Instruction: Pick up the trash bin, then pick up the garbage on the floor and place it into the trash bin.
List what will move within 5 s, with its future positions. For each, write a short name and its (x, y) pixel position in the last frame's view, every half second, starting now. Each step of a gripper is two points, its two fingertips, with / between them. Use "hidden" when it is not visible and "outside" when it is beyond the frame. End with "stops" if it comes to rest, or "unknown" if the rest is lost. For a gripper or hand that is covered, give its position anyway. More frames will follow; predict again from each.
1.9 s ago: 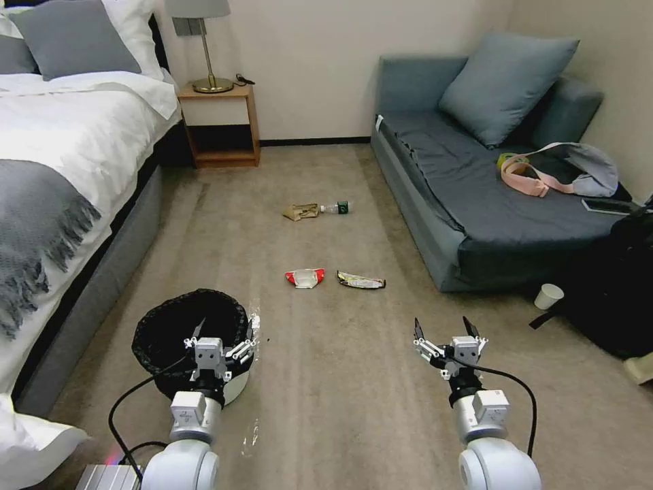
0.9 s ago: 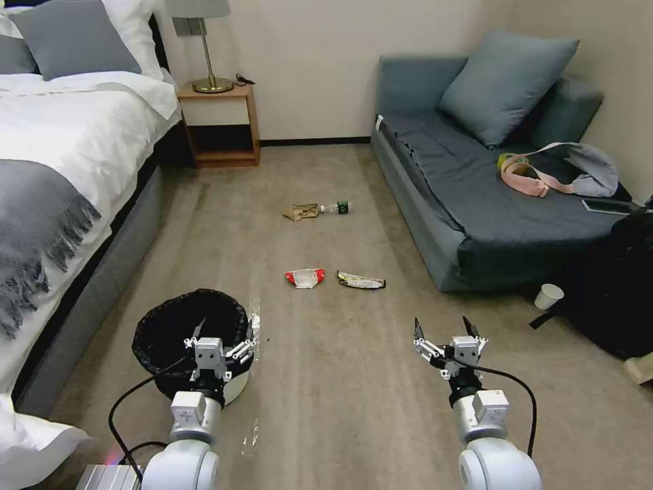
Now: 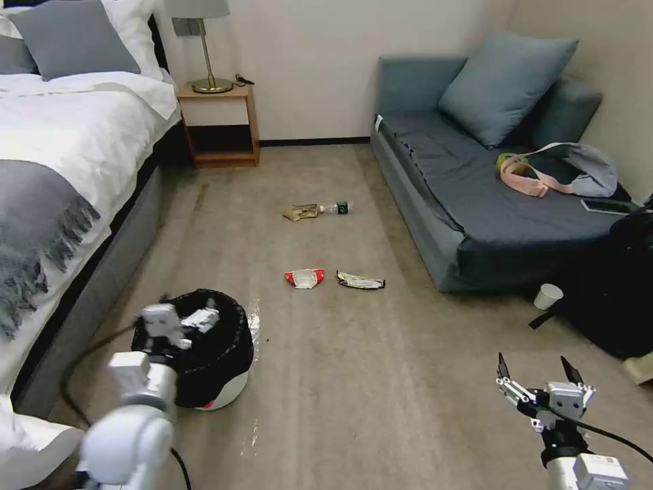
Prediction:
trash bin with black liner: (193, 349) (193, 349) (193, 349) (193, 349) (193, 349) (196, 349) (206, 349) (206, 344) (206, 339) (206, 335) (205, 331)
robot's left gripper: (167, 300)/(214, 296) (107, 310)/(155, 302) (121, 319)/(166, 311) (117, 335)/(160, 325) (137, 345)/(172, 336) (147, 343)/(168, 337) (162, 338)/(164, 338) (163, 328)/(165, 327) (164, 326)/(166, 326) (162, 322)/(163, 322) (158, 319)/(160, 318)
robot's right gripper: (564, 363)/(502, 358) (531, 350)/(474, 348) (530, 351)/(473, 348) (527, 351)/(471, 348) (530, 351)/(474, 348) (534, 351)/(477, 347) (535, 351)/(478, 346) (526, 348)/(470, 345) (497, 345)/(445, 348) (476, 345)/(426, 353) (473, 344)/(424, 353)

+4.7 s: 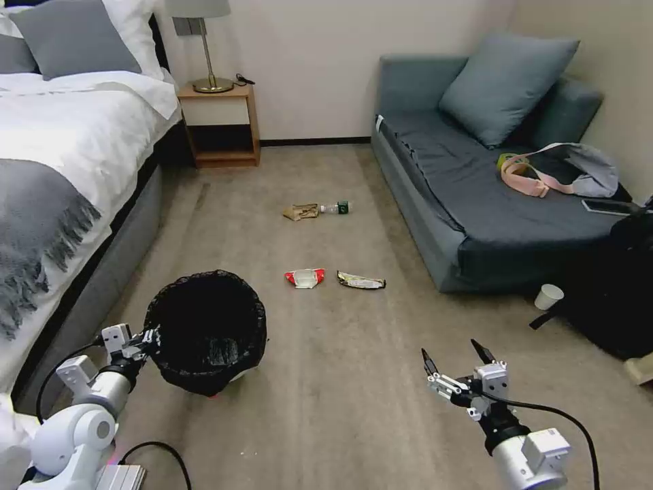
trash bin with black liner: (206, 333) (204, 329) (202, 326) (194, 321) (191, 319) (188, 317) (185, 316) (182, 316) stops
yellow and silver wrapper: (361, 281) (361, 282) (361, 283) (362, 288) (362, 293) (363, 299) (364, 313) (366, 329) (367, 345) (369, 364) (372, 388)
red and white wrapper: (305, 278) (305, 279) (305, 280) (304, 285) (304, 290) (304, 296) (303, 309) (301, 325) (299, 341) (298, 359) (296, 383)
robot's left gripper: (159, 322)/(161, 321) (156, 318)/(158, 317) (155, 315)/(157, 315) (146, 313)/(148, 312) (143, 310)/(145, 310) (139, 309)/(141, 309) (137, 309)/(139, 308) (136, 308)/(138, 308) (131, 309)/(133, 308) (126, 310)/(128, 309) (125, 310)/(127, 309)

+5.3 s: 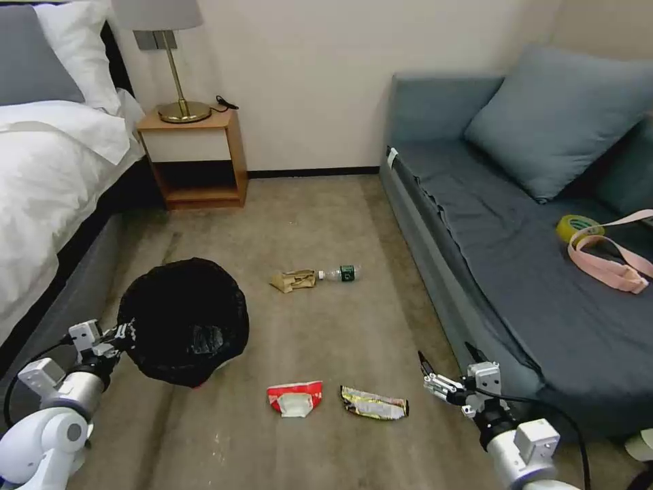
trash bin with black liner: (184, 323) (204, 332) (202, 332) (197, 333) (194, 335) (194, 336) (195, 337) (201, 340) (202, 344) (203, 343) (210, 342)
yellow and silver wrapper: (373, 404) (373, 406) (373, 406) (373, 406) (373, 406) (373, 406) (373, 406) (373, 406) (374, 401) (374, 398) (375, 364)
robot's left gripper: (135, 315)/(137, 314) (158, 318)/(160, 317) (158, 320)/(159, 320) (147, 320)/(149, 319) (142, 322)/(144, 322) (144, 320)/(146, 319) (146, 324)/(148, 323) (152, 327)/(155, 327) (153, 331)/(155, 330) (154, 329)/(156, 329) (162, 327)/(164, 327)
robot's right gripper: (468, 347)/(421, 356) (492, 350)/(444, 360) (467, 330)/(431, 351) (408, 344)/(384, 369) (380, 380)/(362, 404) (381, 388)/(367, 415) (393, 398)/(380, 425) (397, 397)/(383, 423) (396, 402)/(386, 421) (393, 408)/(389, 414) (391, 376)/(391, 377)

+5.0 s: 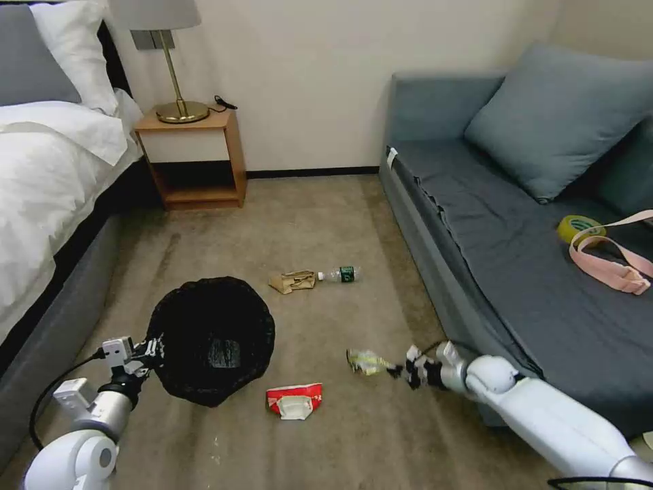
trash bin with black liner: (210, 342) (223, 343) (235, 344) (238, 344) (228, 343) (201, 341) (178, 338) (162, 335) (156, 334) (157, 335) (159, 339)
yellow and silver wrapper: (375, 364) (296, 324) (223, 303) (211, 332) (226, 337) (211, 350) (197, 357) (183, 355) (179, 354) (180, 354) (182, 358)
robot's left gripper: (162, 327)/(164, 327) (176, 331)/(178, 331) (187, 327)/(189, 326) (189, 327)/(191, 327) (183, 329)/(185, 329) (171, 330)/(173, 330) (119, 333)/(121, 333) (103, 328)/(105, 328) (102, 329)/(104, 328) (104, 330)/(106, 329) (105, 335)/(108, 334)
robot's right gripper: (391, 376)/(391, 377) (341, 269)/(340, 269) (251, 311)/(251, 311) (242, 330)/(242, 331) (256, 321)/(250, 340) (252, 299)/(239, 338) (288, 263)/(268, 294) (280, 348)/(268, 382) (286, 371)/(276, 405) (298, 381)/(287, 415) (301, 395)/(294, 416)

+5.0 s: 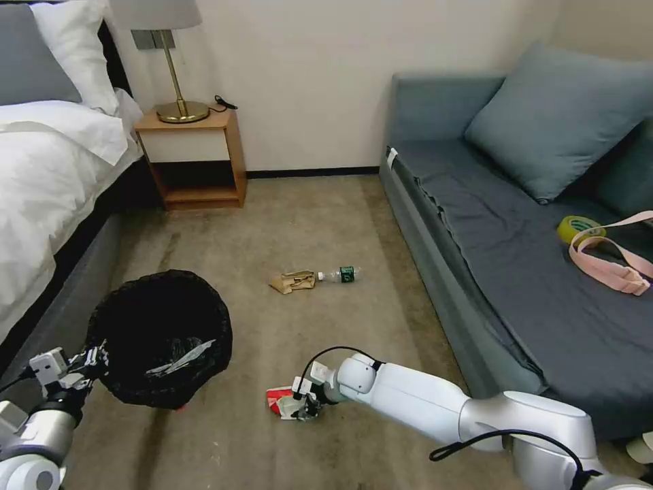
trash bin with black liner: (159, 339) (158, 343) (167, 342) (196, 342) (209, 339) (215, 338) (218, 338) (218, 335) (218, 332) (214, 328) (211, 326)
yellow and silver wrapper: (182, 358) (180, 362) (188, 361) (211, 362) (223, 359) (229, 358) (235, 351) (240, 345) (241, 342) (237, 338) (234, 336)
red and white wrapper: (295, 401) (293, 403) (303, 343) (280, 198) (201, 294) (209, 317) (228, 349) (231, 355) (231, 353) (227, 349) (224, 348)
robot's left gripper: (105, 335)/(108, 334) (104, 338)/(106, 337) (116, 336)/(118, 335) (143, 332)/(145, 332) (162, 326)/(164, 325) (169, 325)/(171, 325) (172, 323)/(174, 323) (171, 320)/(173, 320) (171, 321)/(173, 320) (167, 315)/(168, 314) (165, 315)/(166, 314)
robot's right gripper: (301, 395)/(294, 416) (298, 406)/(298, 407) (306, 343)/(306, 343) (295, 210)/(294, 210) (211, 303)/(211, 304) (213, 329)/(213, 330) (234, 319)/(221, 340) (321, 222)/(289, 253) (425, 235)/(383, 253) (441, 267)/(397, 282) (441, 271)/(398, 286)

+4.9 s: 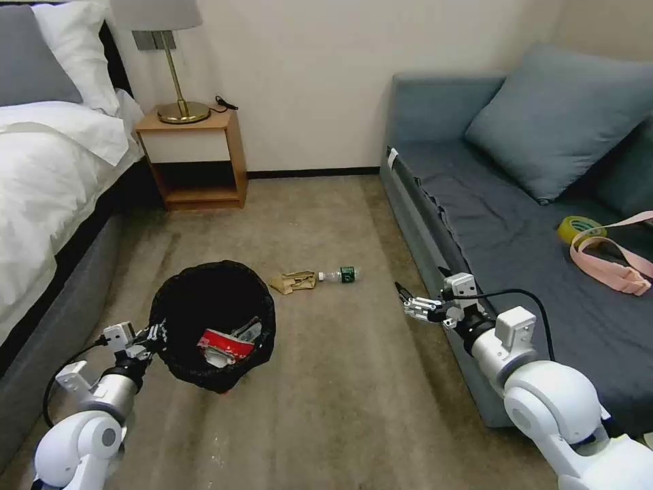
trash bin with black liner: (212, 327) (207, 325) (203, 324) (199, 322) (194, 322) (192, 321) (191, 321) (188, 321) (191, 326) stops
yellow and silver wrapper: (235, 336) (231, 335) (228, 333) (225, 332) (220, 332) (219, 331) (217, 331) (214, 331) (214, 337) (218, 334) (221, 331)
red and white wrapper: (225, 348) (220, 347) (216, 345) (213, 344) (209, 344) (207, 344) (205, 343) (202, 343) (201, 347) (206, 344) (209, 342)
robot's left gripper: (165, 315)/(167, 314) (160, 315)/(162, 314) (154, 314)/(156, 313) (151, 313)/(153, 312) (145, 313)/(146, 312) (143, 312)/(145, 311) (142, 313)/(144, 313) (140, 315)/(142, 314) (146, 312)/(147, 312) (142, 312)/(144, 311) (149, 308)/(151, 307)
robot's right gripper: (442, 270)/(398, 286) (438, 270)/(395, 286) (435, 268)/(393, 285) (435, 267)/(393, 284) (431, 265)/(389, 283) (428, 265)/(388, 282) (423, 265)/(383, 282) (411, 262)/(374, 281) (362, 279)/(340, 308) (353, 325)/(344, 357) (364, 350)/(357, 381)

